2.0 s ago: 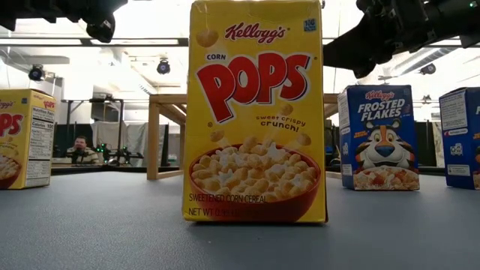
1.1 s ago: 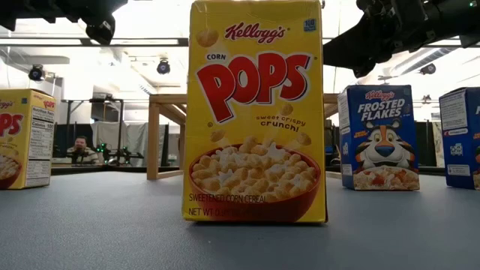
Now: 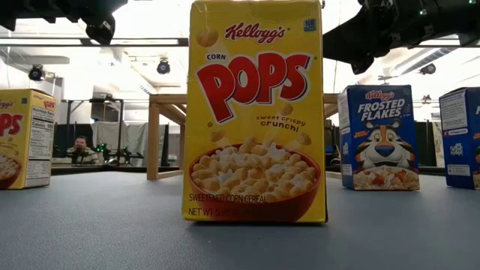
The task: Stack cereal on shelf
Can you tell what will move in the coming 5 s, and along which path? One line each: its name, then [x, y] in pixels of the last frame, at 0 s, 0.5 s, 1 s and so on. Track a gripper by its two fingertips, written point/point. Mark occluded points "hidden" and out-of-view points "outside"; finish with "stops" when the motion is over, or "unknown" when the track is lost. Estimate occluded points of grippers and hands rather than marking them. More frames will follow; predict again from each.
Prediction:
robot's left gripper: [126, 2]/outside [126, 2]/outside [126, 2]/outside [127, 3]/outside [129, 6]/outside [131, 9]/[126, 3] [136, 17]/[131, 11] [143, 18]/[139, 12] outside outside outside
robot's right gripper: [312, 45]/[310, 54] [307, 61]/[303, 69] [277, 48]/[270, 63] [271, 71]/[266, 86] [252, 90]/[253, 100] [249, 82]/[251, 94] [246, 76]/[247, 89] [243, 87]/[245, 98] [239, 91]/[241, 103] [236, 96]/[239, 108] [235, 98]/[239, 110]

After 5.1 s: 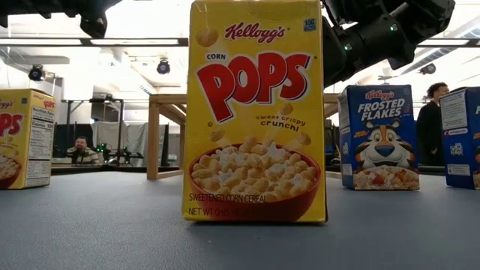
robot's right gripper: [235, 98]/[239, 110] [236, 99]/[239, 111] [237, 101]/[240, 113] [241, 109]/[243, 119] [242, 108]/[242, 119] [242, 109]/[242, 118] [242, 111]/[242, 117] [241, 109]/[241, 114] [239, 103]/[240, 109] [237, 99]/[238, 106] [223, 74]/[223, 82]

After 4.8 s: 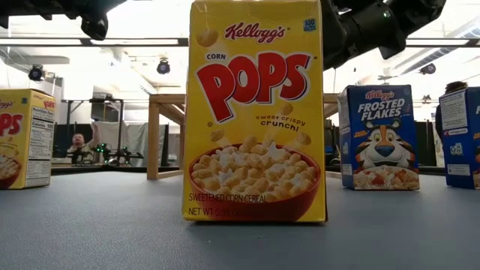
red Froot Loops cereal box: hidden [209, 93] [209, 93] [197, 70] [185, 47] [193, 54] [201, 62] [201, 74] [199, 78] stops
robot's left gripper: outside outside outside outside [126, 0]/outside [118, 18]/[118, 13] [113, 20]/[112, 15] [115, 21]/[114, 16] stops
robot's right gripper: [229, 83]/[229, 91] [219, 68]/[219, 76] [219, 68]/[219, 76] [213, 60]/[215, 68] [195, 26]/[199, 34] [206, 32]/[210, 39] [216, 36]/[219, 41] [202, 59]/[205, 63] [199, 61]/[201, 65] [203, 67]/[206, 70] [203, 68]/[206, 72]

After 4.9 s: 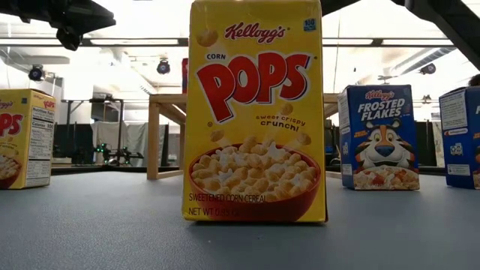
robot's right gripper: [203, 68]/[206, 72] [203, 69]/[206, 73] [203, 68]/[208, 75] [225, 58]/[229, 63] [277, 49]/[280, 54] [316, 64]/[321, 67] [332, 75]/[338, 78] [342, 91]/[349, 93] [361, 106]/[364, 103] [367, 119]/[367, 117] [364, 114]/[367, 113]

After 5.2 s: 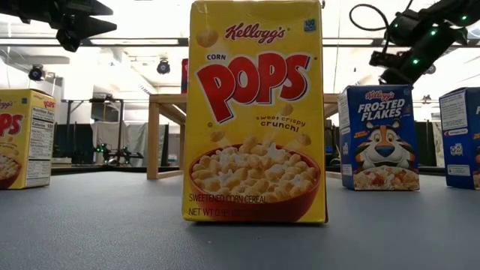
robot's left gripper: [116, 28]/[114, 16] [116, 27]/[113, 14] [116, 27]/[113, 15] [116, 27]/[113, 15] [116, 27]/[113, 15] [124, 38]/[121, 24] [145, 34]/[143, 15] [168, 37]/[170, 18] [197, 35]/[201, 17] [215, 45]/[220, 24] [224, 57]/[228, 44]
robot's right gripper: [366, 113]/[369, 111] [368, 132]/[369, 130] [372, 139]/[373, 138] [367, 125]/[368, 125] [354, 70]/[355, 73] [334, 31]/[334, 37] [303, 8]/[301, 15] [261, 18]/[259, 24] [238, 27]/[236, 33] stops

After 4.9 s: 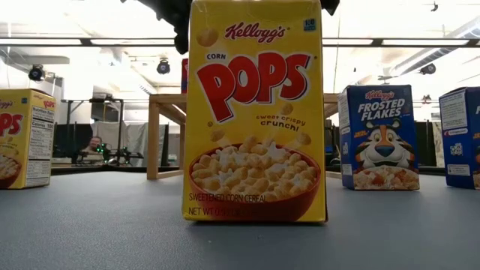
red Froot Loops cereal box: hidden hidden [212, 46] [186, 46] [180, 9] [200, 3] hidden hidden hidden hidden [185, 42]
robot's left gripper: [223, 55]/[228, 39] [221, 52]/[223, 45] [208, 47]/[209, 39] [181, 47]/[180, 39] [176, 2]/outside outside [216, 2]/outside [216, 21]/[213, 11] [216, 29]/[214, 20] [205, 37]/[202, 28] [186, 56]/[184, 50]
robot's right gripper: [236, 27]/[234, 34] [236, 25]/[233, 32] [251, 2]/[245, 17] outside outside outside/[239, 5] outside/[234, 12] outside outside outside outside

